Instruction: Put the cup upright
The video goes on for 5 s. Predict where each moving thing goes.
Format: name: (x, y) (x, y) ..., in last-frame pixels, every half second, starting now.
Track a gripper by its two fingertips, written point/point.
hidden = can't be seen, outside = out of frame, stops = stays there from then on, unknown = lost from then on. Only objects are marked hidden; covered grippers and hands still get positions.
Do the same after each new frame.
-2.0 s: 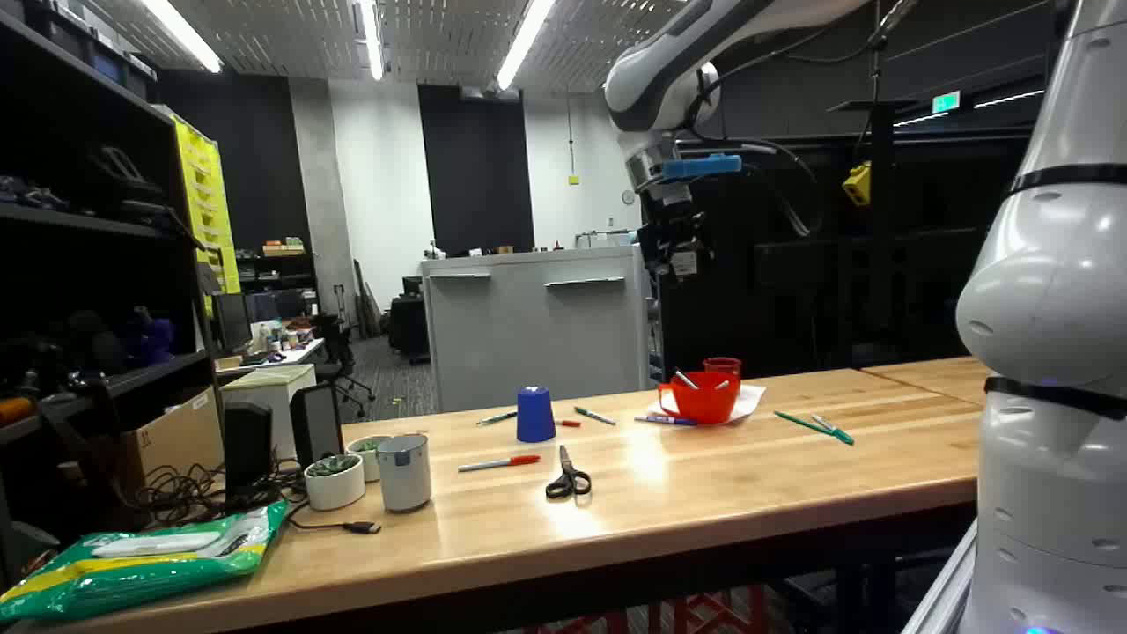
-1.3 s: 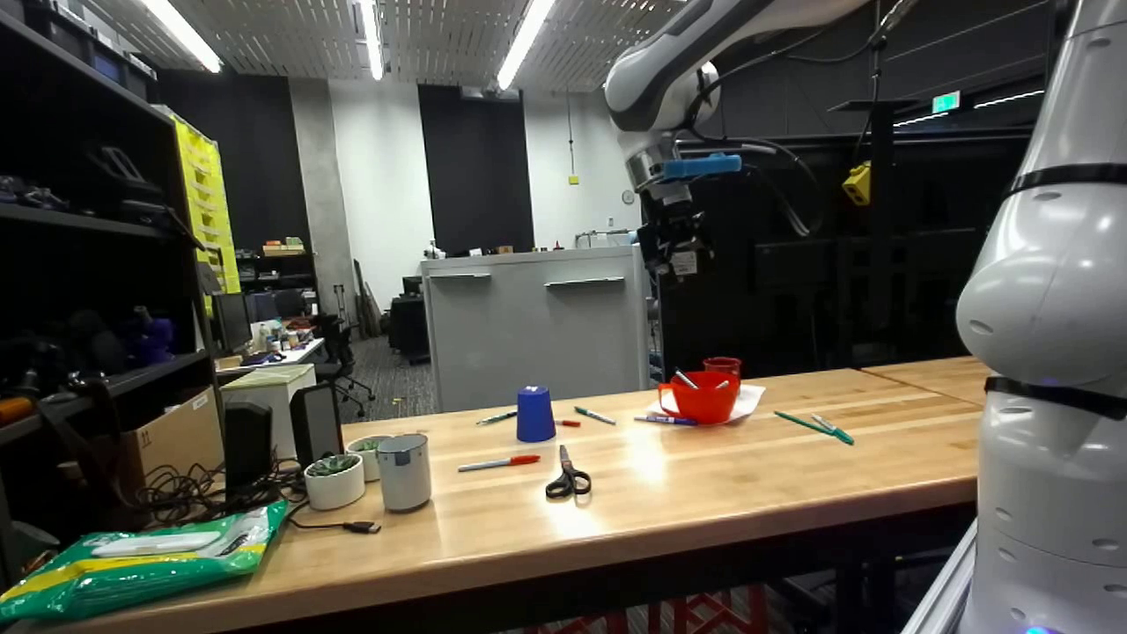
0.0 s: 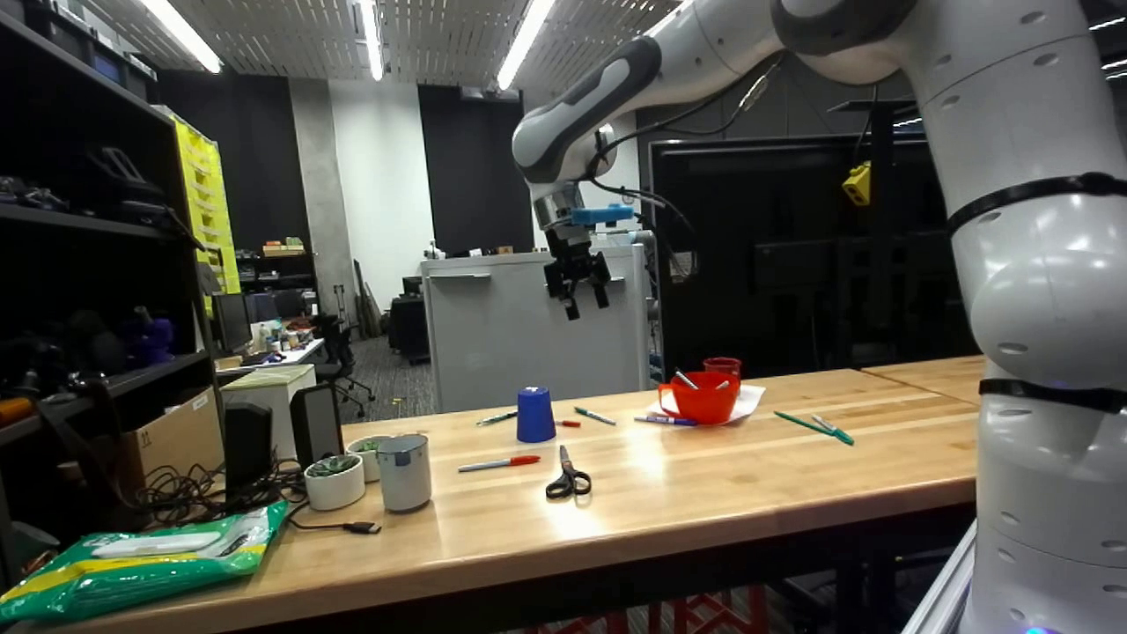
blue plastic cup: (535, 416) (535, 416) (535, 416) (535, 416) (535, 416) (535, 416) (530, 417) (523, 418) (515, 415) (505, 405) (500, 395)
gripper: (604, 309)/(577, 320) (566, 323)/(540, 334) (564, 322)/(537, 333) (561, 337)/(535, 350) (558, 375)/(532, 388) (553, 389)/(527, 402) (550, 397)/(529, 409) (544, 401)/(527, 411) (529, 402)/(513, 413) (520, 394)/(503, 406) (516, 377)/(499, 388)

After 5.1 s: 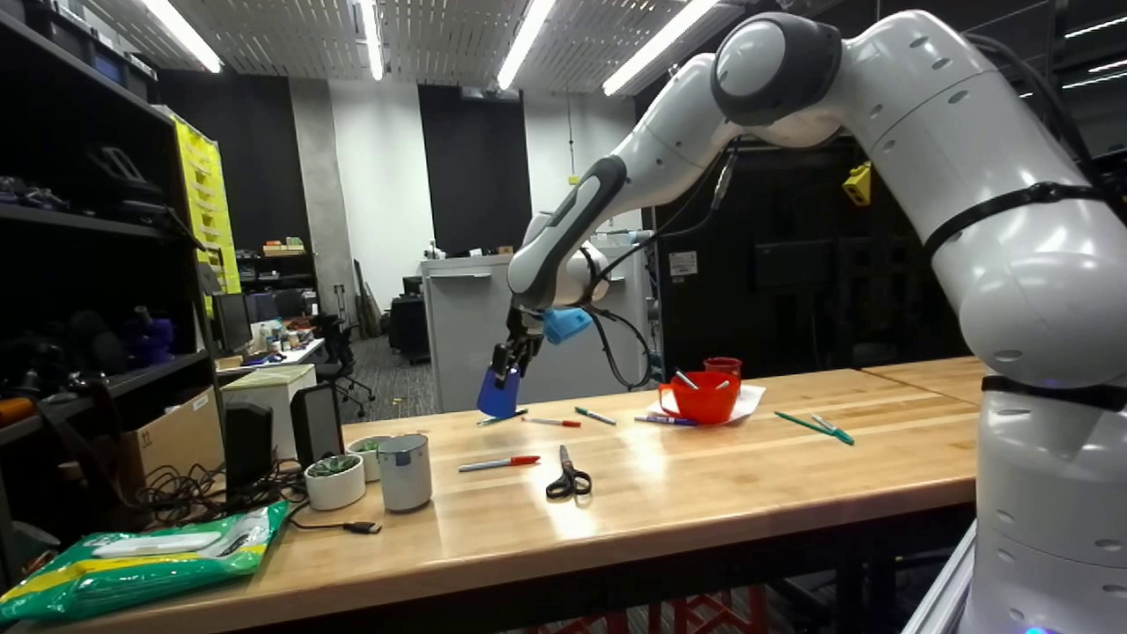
blue plastic cup: (500, 393) (520, 416) (532, 426) stops
gripper: (518, 376)/(500, 388) (541, 402)/(522, 415) (562, 435)/(543, 448) (570, 439)/(547, 457) (573, 438)/(551, 458) (571, 423)/(552, 444) (573, 426)/(554, 446) (575, 428)/(559, 449) (571, 413)/(561, 434) (561, 399)/(555, 417) (561, 400)/(556, 418)

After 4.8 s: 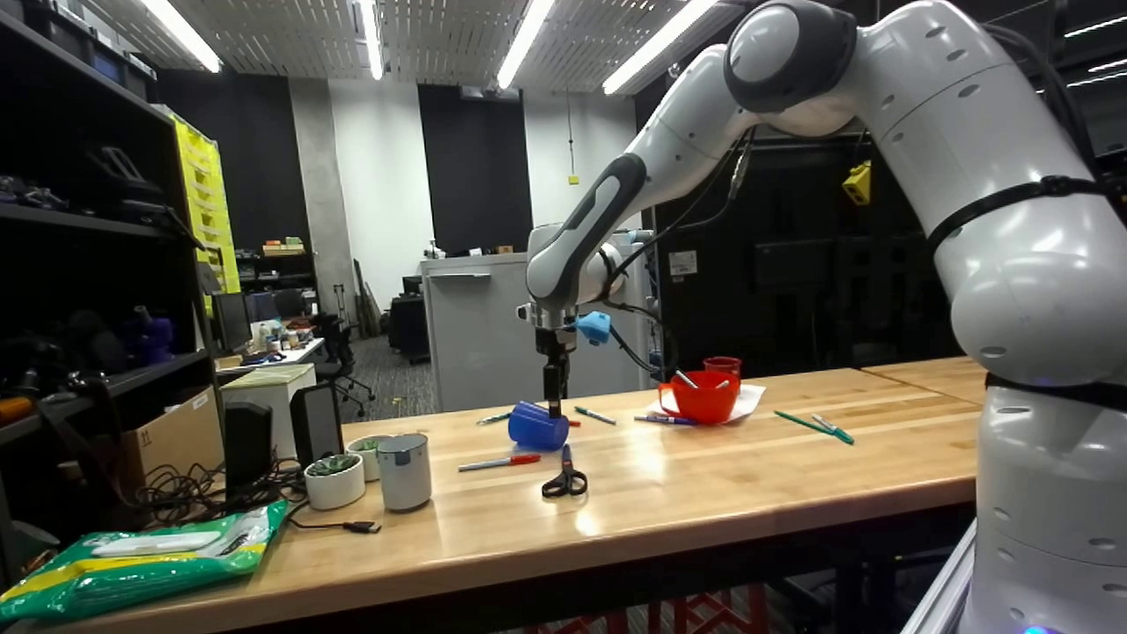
blue plastic cup: (537, 428) (537, 428) (537, 428) (537, 428) (537, 428) (537, 428) (538, 428) (540, 428) (537, 424) (531, 419) (520, 413)
gripper: (562, 400)/(556, 418) (550, 396)/(551, 412) (527, 397)/(542, 405) (526, 395)/(551, 394) (513, 396)/(543, 391) (519, 405)/(549, 399) (525, 411)/(555, 402) (531, 417)/(558, 407) (540, 415)/(556, 409) (543, 410)/(548, 408) (537, 408)/(538, 407)

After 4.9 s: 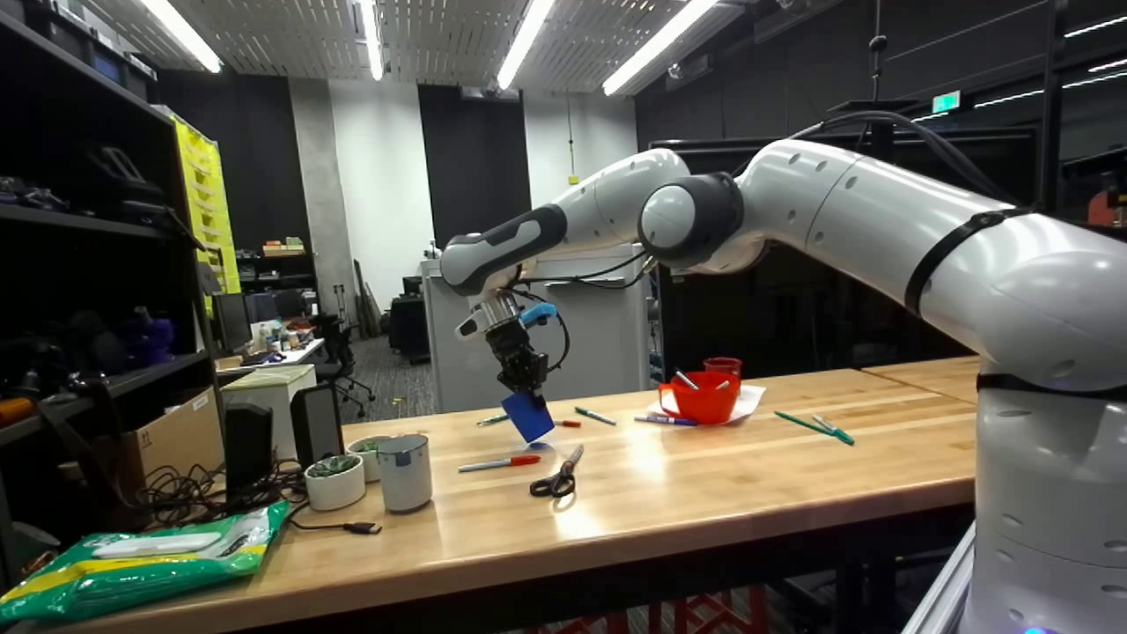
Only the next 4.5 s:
blue plastic cup: (527, 414) (501, 410) (493, 413) stops
gripper: (542, 408)/(543, 408) (516, 407)/(517, 407) (501, 413)/(502, 413) (500, 415)/(513, 419) (495, 398)/(520, 405) (493, 375)/(515, 384) (507, 353)/(515, 363) (523, 350)/(514, 363) (547, 355)/(523, 370) (567, 356)/(539, 371)

